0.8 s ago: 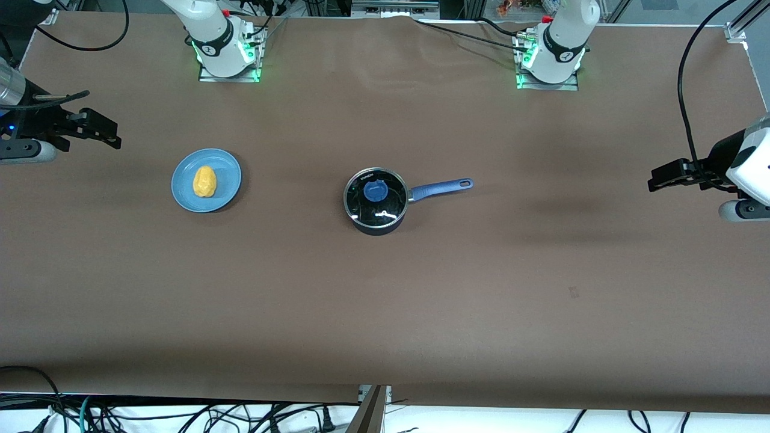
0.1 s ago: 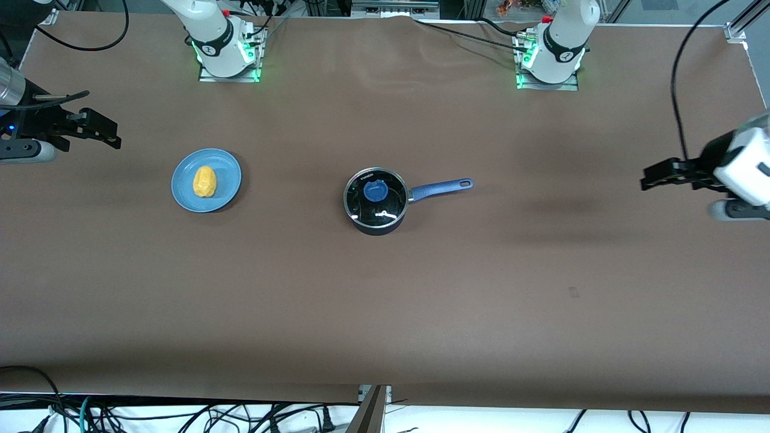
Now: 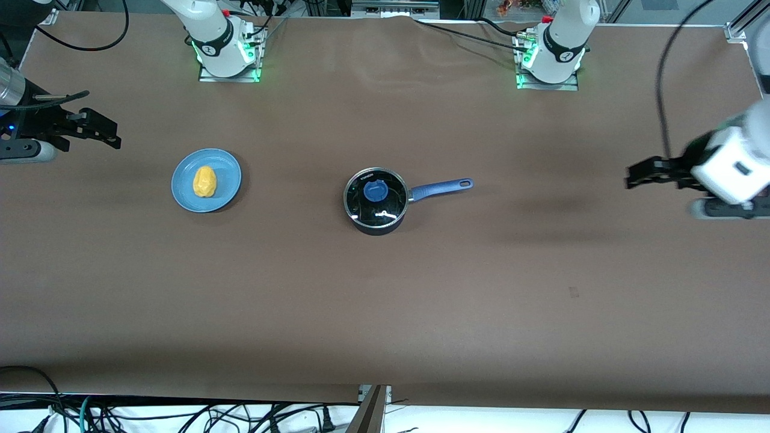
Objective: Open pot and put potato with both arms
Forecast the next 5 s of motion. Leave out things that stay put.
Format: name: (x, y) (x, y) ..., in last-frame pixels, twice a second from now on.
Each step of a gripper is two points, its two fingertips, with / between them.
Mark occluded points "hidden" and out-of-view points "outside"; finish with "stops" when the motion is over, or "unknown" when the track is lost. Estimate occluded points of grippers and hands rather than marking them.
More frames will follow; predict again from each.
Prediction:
glass lid with blue knob: (375, 197) (375, 197) (375, 197) (375, 197) (375, 197) (385, 206) (442, 233) (543, 259) (586, 257) (584, 251) (584, 251)
robot's left gripper: (632, 184)/(679, 184) (491, 194)/(533, 187) (382, 198)/(417, 189) (359, 191)/(391, 184) (361, 191)/(386, 185) (363, 194)/(386, 189) (417, 220)/(443, 215) (553, 255)/(579, 259) (585, 250)/(607, 253) (580, 244)/(610, 248) (622, 217)/(661, 220)
robot's right gripper: (70, 147)/(117, 144) (70, 146)/(117, 144) (70, 146)/(117, 144) (70, 145)/(117, 143) (70, 144)/(117, 142) (70, 144)/(117, 142) (73, 143)/(119, 141) (116, 158)/(155, 156) (160, 184)/(193, 182) (180, 187)/(210, 185) (193, 187)/(212, 186)

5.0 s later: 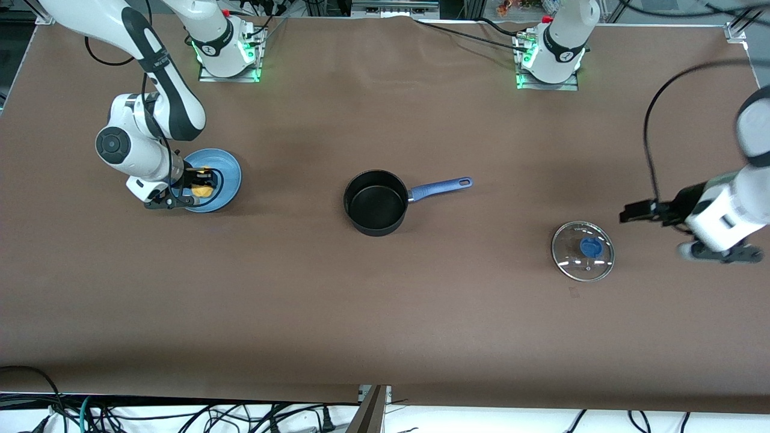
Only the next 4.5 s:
yellow potato: (203, 182) (201, 174) (274, 184) (348, 193) (378, 203) (380, 207) stops
robot's left gripper: (622, 217)/(661, 220) (649, 181)/(694, 180) stops
robot's right gripper: (193, 187)/(212, 186) (192, 180)/(213, 179) (267, 180)/(290, 180) (353, 199)/(374, 202) (366, 205)/(385, 208) (364, 206)/(389, 209) (345, 207)/(378, 212) (273, 206)/(312, 214) (161, 197)/(205, 201) (83, 158)/(126, 161)

